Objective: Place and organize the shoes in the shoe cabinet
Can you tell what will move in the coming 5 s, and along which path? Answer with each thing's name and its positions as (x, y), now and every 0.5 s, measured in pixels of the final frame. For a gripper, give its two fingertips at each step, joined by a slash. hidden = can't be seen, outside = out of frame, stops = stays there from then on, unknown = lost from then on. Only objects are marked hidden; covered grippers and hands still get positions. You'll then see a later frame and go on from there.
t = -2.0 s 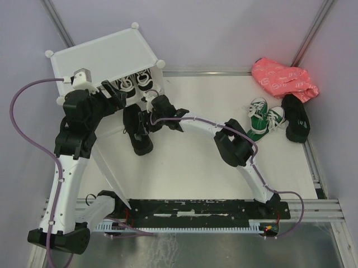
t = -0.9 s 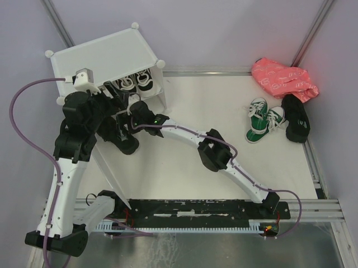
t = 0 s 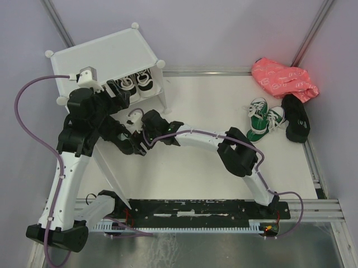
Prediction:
black shoe: (116, 135) (113, 133) (107, 130) (103, 127) (101, 123) (102, 119) (102, 115) (103, 113) (103, 111) stops
robot's right gripper: (135, 153)/(143, 142) (133, 149)/(139, 141) (123, 150)/(127, 144) (111, 149)/(115, 142) (107, 142)/(112, 136) (117, 122)/(124, 118) (128, 128)/(134, 124) (107, 136)/(113, 131) (113, 123)/(120, 118) (118, 127)/(126, 121) (135, 129)/(146, 121)

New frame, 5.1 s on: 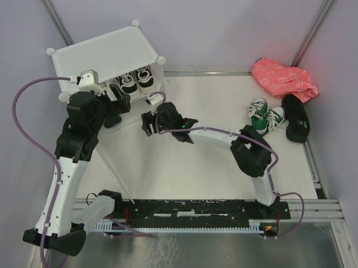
black shoe: (296, 118) (296, 118) (296, 118) (296, 118) (296, 118) (296, 118) (271, 105) (201, 102) (156, 127) (145, 122) (142, 122)
robot's left gripper: (108, 101)/(128, 96) (118, 102)/(138, 100) (128, 108)/(146, 108) (131, 110)/(149, 110) (132, 112)/(149, 112) (129, 112)/(148, 111) (124, 113)/(143, 112) (118, 112)/(137, 111) (115, 112)/(134, 111) stops
robot's right gripper: (143, 127)/(154, 120) (238, 97)/(258, 98) (275, 117)/(291, 121) (279, 120)/(295, 124) (282, 116)/(300, 121) (290, 126)/(293, 127) (290, 104)/(290, 104) (197, 116)/(197, 116) (154, 132)/(154, 132) (142, 129)/(143, 129) (128, 136)/(142, 127)

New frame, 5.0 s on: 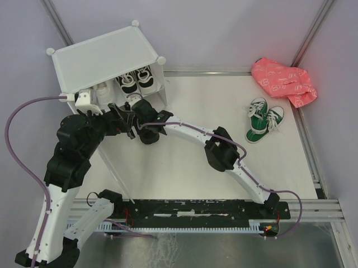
black shoe: (142, 122) (142, 122) (142, 122) (141, 122) (137, 117) (133, 115) (128, 112) stops
robot's right gripper: (128, 135)/(142, 127) (131, 129)/(146, 117) (147, 147)/(159, 135) (145, 138)/(155, 130) (145, 129)/(146, 128) (139, 127)/(140, 127) (132, 123)/(134, 121) (127, 126)/(139, 118) (134, 120)/(139, 117) (135, 122)/(137, 121) (139, 128)/(141, 127)

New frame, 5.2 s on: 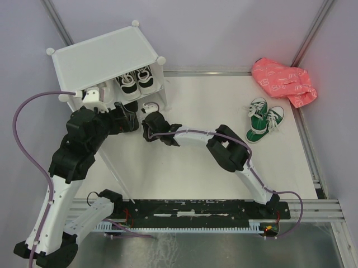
black shoe: (126, 111) (126, 111) (125, 108) (125, 106) (125, 105) (124, 105) (122, 105) stops
robot's right gripper: (144, 136)/(145, 135) (132, 131)/(134, 131) (134, 123)/(135, 123) (138, 120)/(144, 119) (130, 127)/(142, 122) (126, 117)/(139, 110) (122, 109)/(134, 104) (128, 112)/(135, 109) (125, 112)/(129, 109) (119, 121)/(131, 113) (144, 115)/(161, 108)

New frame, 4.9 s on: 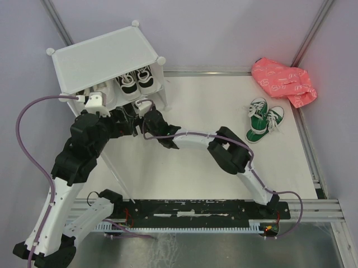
green sneaker: (258, 116) (258, 116) (258, 116) (251, 119) (207, 130) (185, 138) (185, 138) (185, 138) (185, 138) (184, 138) (180, 140)
green sneaker: (266, 125) (266, 125) (266, 125) (265, 125) (262, 128) (262, 128) (262, 128) (262, 128) (262, 128) (232, 126) (199, 133)
robot's left gripper: (110, 119)/(132, 118) (112, 119)/(133, 119) (113, 122)/(134, 123) (112, 123)/(133, 123) (106, 124)/(128, 123) (103, 128)/(124, 127) stops
robot's right gripper: (130, 125)/(145, 116) (214, 102)/(233, 103) (247, 112)/(266, 117) (262, 124)/(262, 125) (218, 134)/(218, 134) (181, 152)/(197, 148) (227, 126)/(244, 128) (241, 129)/(256, 133) (246, 134)/(252, 136) (222, 136)/(222, 136) (198, 146)/(200, 145)

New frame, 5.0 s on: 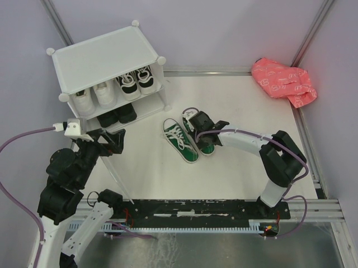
green sneaker: (180, 140) (180, 141) (180, 141) (180, 141) (180, 141) (180, 141) (180, 141) (180, 141) (179, 140) (163, 143) (144, 126)
green sneaker: (199, 132) (198, 135) (198, 135) (198, 135) (199, 135) (199, 135) (199, 135) (198, 135) (193, 135) (177, 133) (157, 119)
robot's right gripper: (199, 145)/(199, 145) (192, 144)/(204, 137) (190, 153)/(203, 145) (188, 150)/(201, 144) (190, 147)/(203, 141) (192, 146)/(205, 140) (192, 147)/(206, 140) (192, 150)/(204, 144) (194, 149)/(194, 149) (180, 147)/(180, 147) (160, 129)/(160, 129)

